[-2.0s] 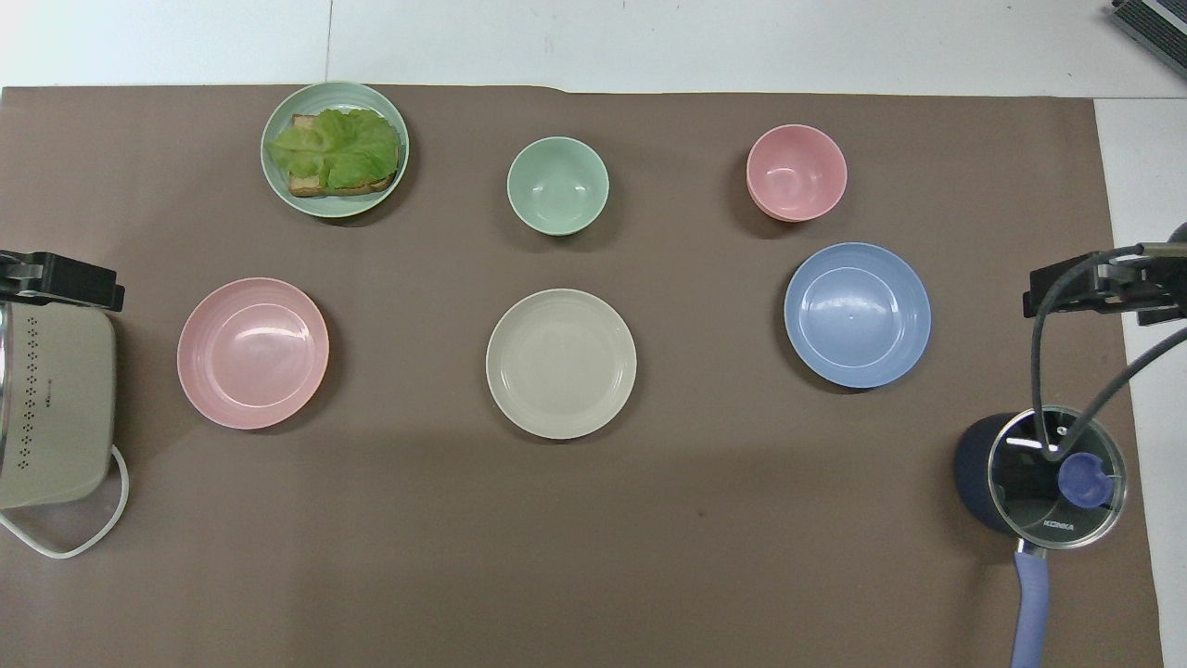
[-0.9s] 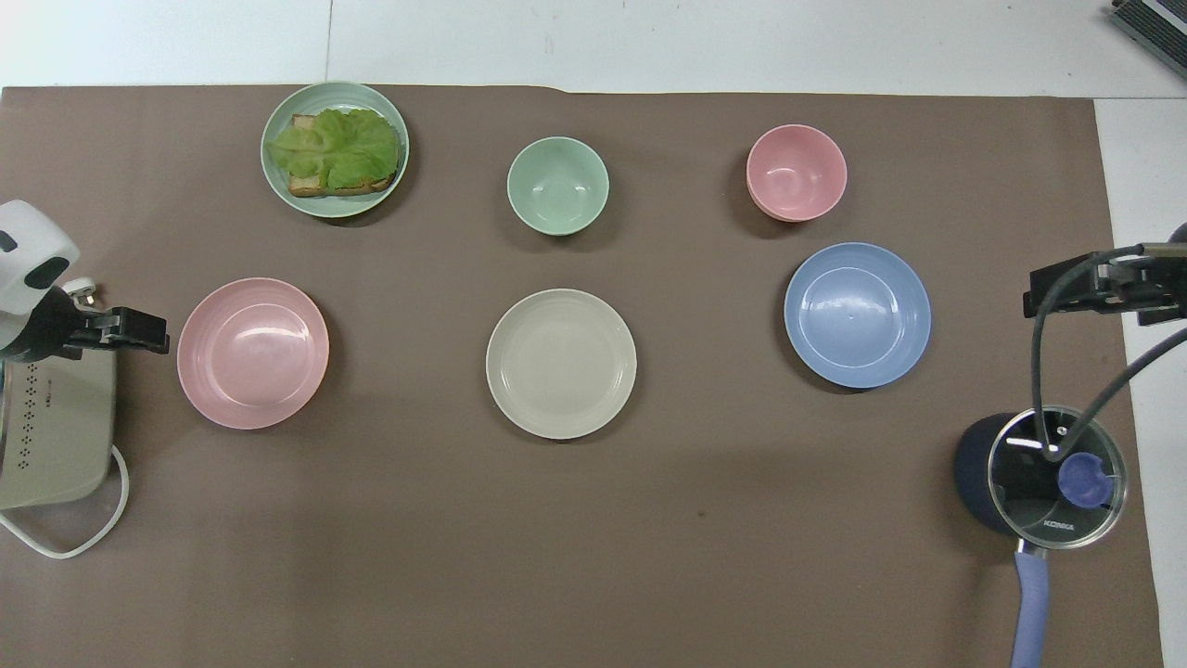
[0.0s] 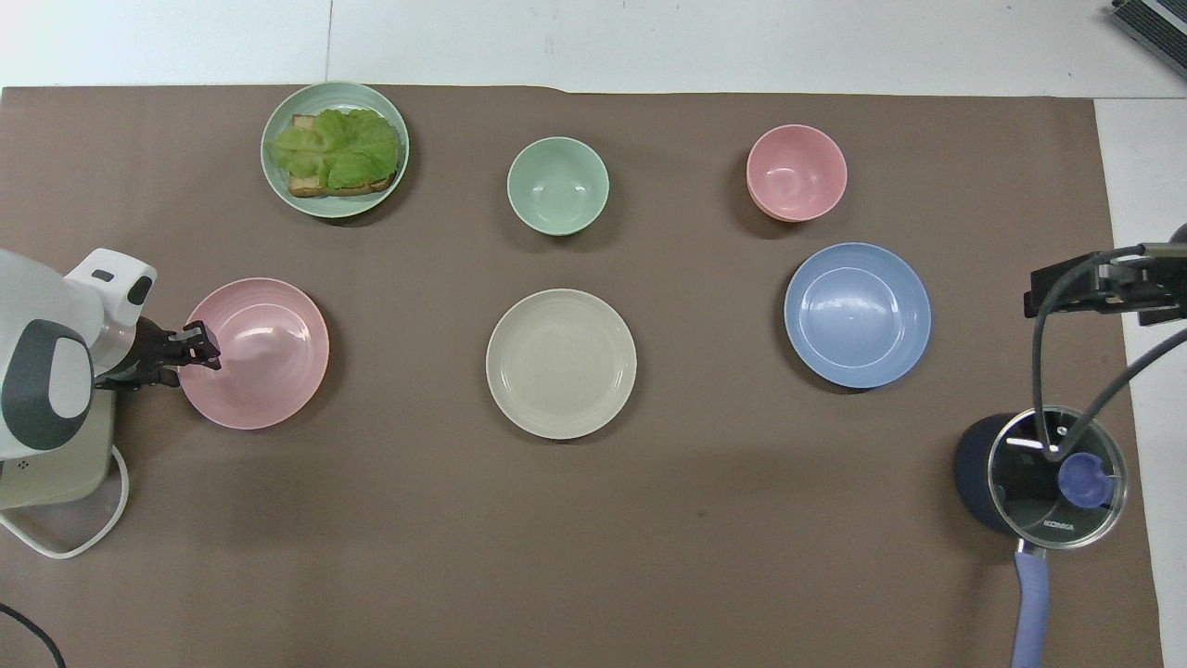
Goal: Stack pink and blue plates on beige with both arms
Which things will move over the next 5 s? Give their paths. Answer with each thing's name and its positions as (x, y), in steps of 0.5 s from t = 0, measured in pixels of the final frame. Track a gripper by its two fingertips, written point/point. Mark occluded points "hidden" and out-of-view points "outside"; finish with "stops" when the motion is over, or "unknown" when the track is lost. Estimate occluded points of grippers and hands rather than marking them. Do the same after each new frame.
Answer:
pink plate: (252, 353) (260, 351) (261, 353) (365, 353) (526, 341) (555, 350) (561, 359) stops
left gripper: (217, 349)/(217, 366) (205, 358)/(205, 373) (179, 362)/(179, 379) (281, 360)/(281, 377) (470, 337)/(460, 356) (501, 337)/(492, 356) (375, 293)/(373, 315) (194, 287)/(192, 307) (118, 295)/(115, 313) stops
right gripper: (1026, 293)/(1026, 314) (1026, 293)/(1026, 314) (1026, 293)/(1026, 314) (1026, 293)/(1026, 314) (1029, 293)/(1029, 314) (1032, 290)/(1032, 311) (996, 289)/(996, 308) (939, 292)/(939, 309) (911, 303)/(911, 318) (899, 312)/(900, 324) (895, 316)/(897, 325)

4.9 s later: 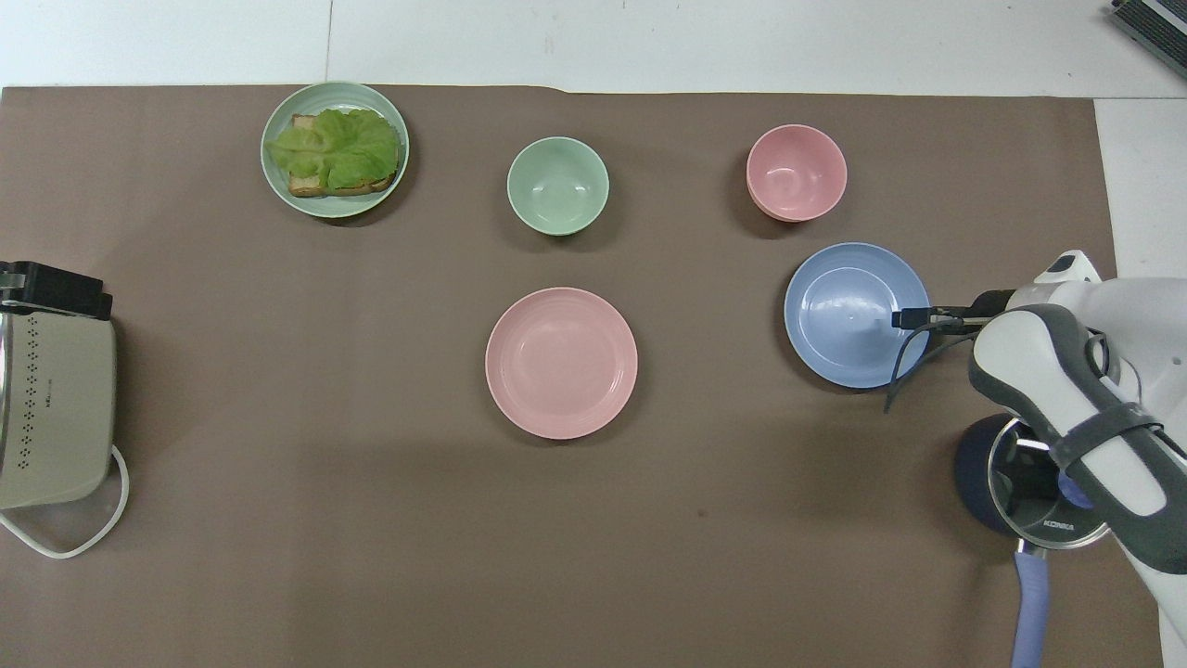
blue plate: (857, 315) (851, 324) (841, 339) (822, 360) (714, 355) (597, 369) (565, 375) (566, 371) stops
right gripper: (892, 315)/(894, 325) (904, 319)/(906, 328) (907, 328)/(909, 337) (890, 343)/(892, 353) (785, 341)/(785, 353) (658, 356)/(659, 367) (618, 364)/(619, 375) (616, 360)/(618, 371) (614, 355)/(616, 367) (605, 337)/(605, 353) (761, 277)/(759, 296)

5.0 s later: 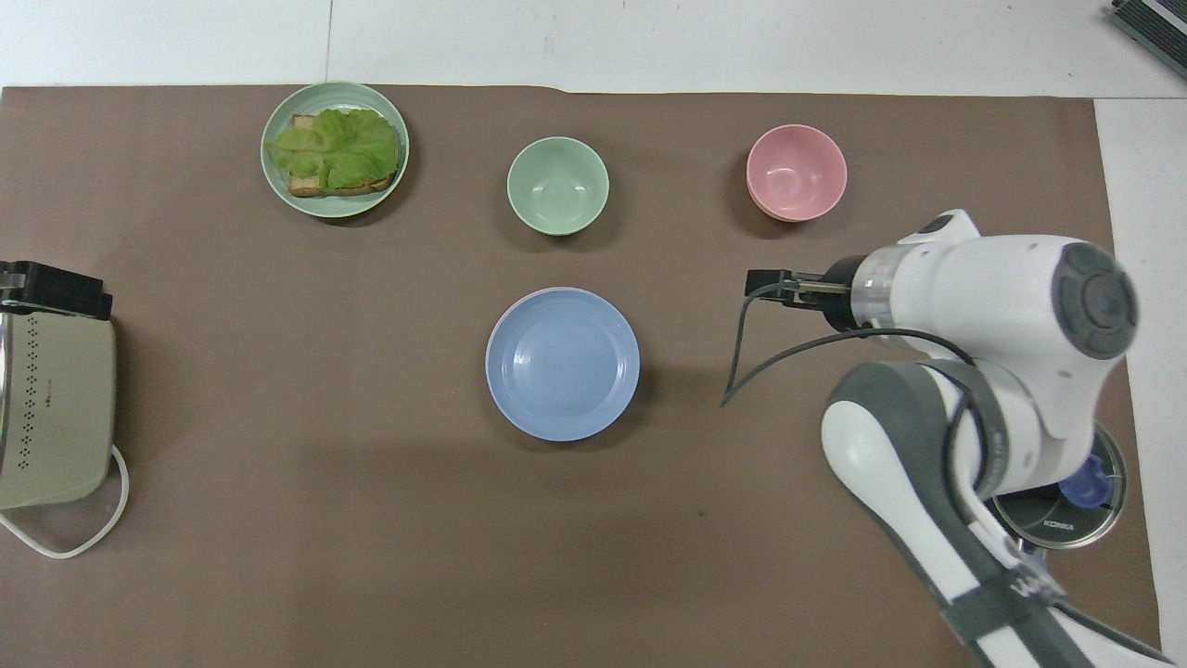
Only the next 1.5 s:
right gripper: (747, 276)/(746, 295) (987, 287)/(983, 305) (1026, 274)/(1023, 293) (1041, 265)/(1039, 284)

